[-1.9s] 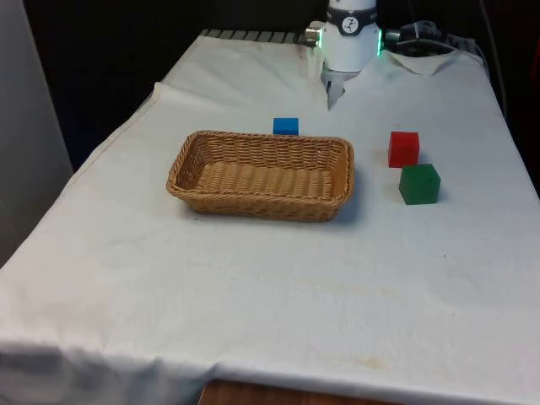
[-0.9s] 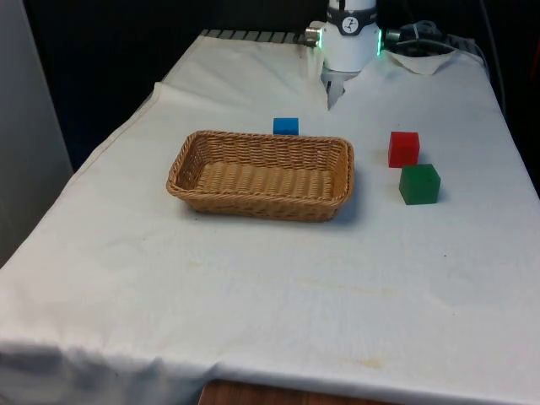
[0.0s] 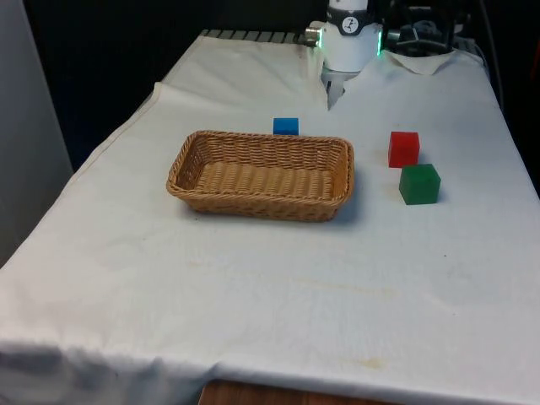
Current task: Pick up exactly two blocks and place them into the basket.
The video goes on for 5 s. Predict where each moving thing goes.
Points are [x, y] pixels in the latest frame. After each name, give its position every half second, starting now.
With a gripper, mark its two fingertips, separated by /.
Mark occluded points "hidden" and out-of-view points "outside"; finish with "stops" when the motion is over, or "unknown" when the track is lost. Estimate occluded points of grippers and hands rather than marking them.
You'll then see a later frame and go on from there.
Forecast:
red cube: [404, 149] [404, 149] [404, 149] [404, 149] [404, 149] [404, 149] [397, 150] [402, 138] [407, 118] [411, 98] [390, 95]
black two-finger gripper: [383, 49]/[448, 49] [411, 66]/[475, 66] [422, 88]/[482, 89] [409, 117]/[466, 118] [392, 139]/[447, 140] [370, 150]/[423, 152] [381, 163]/[413, 164] [385, 151]/[418, 152] [388, 132]/[424, 132] [391, 113]/[429, 112] [370, 110]/[409, 110]

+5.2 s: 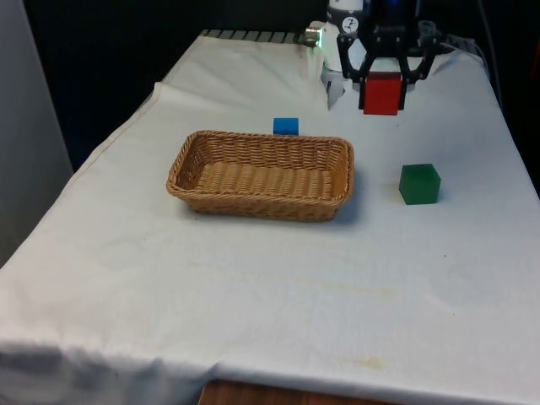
red cube: [382, 94] [349, 121] [325, 141] [300, 160] [281, 176] stops
black two-finger gripper: [361, 109]/[401, 110] [329, 134]/[367, 137] [305, 148]/[345, 152] [281, 162]/[324, 167] [260, 172]/[308, 177] [268, 161]/[326, 164] [298, 141]/[361, 142] [335, 126]/[400, 125] [371, 118]/[437, 114] [396, 129]/[461, 123] [415, 149]/[476, 142]

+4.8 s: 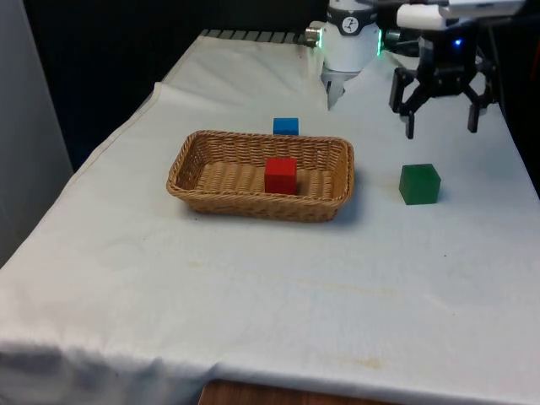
green cube: [419, 184] [419, 184] [418, 183] [421, 184] [423, 185] [422, 185] [420, 185] [415, 178] [407, 160] [399, 142] [379, 129]
black two-finger gripper: [410, 138]/[472, 132] [422, 165]/[481, 157] [404, 178]/[458, 172] [402, 174]/[458, 166] [395, 173]/[452, 165] [394, 179]/[445, 174] [398, 189]/[439, 186] [397, 188]/[432, 186] [388, 169]/[425, 169] [380, 151]/[417, 151] [360, 138]/[398, 139]

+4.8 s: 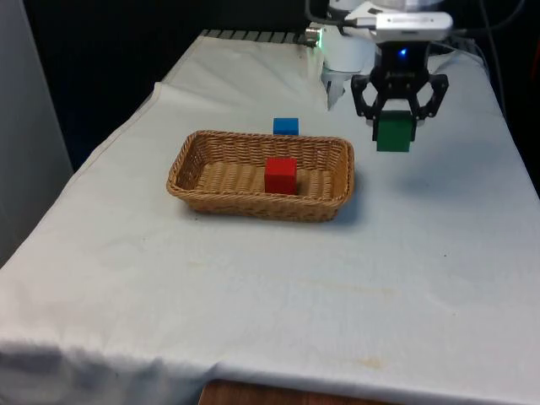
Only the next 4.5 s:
green cube: [394, 131] [357, 126] [320, 122] [284, 119] [252, 130] [229, 158] [233, 166] stops
black two-finger gripper: [375, 140]/[413, 141] [338, 135]/[375, 136] [302, 130]/[338, 131] [267, 127]/[301, 129] [235, 136]/[269, 140] [210, 161]/[247, 164] [203, 156]/[258, 160] [220, 146]/[275, 149] [251, 136]/[310, 139] [283, 127]/[346, 129]

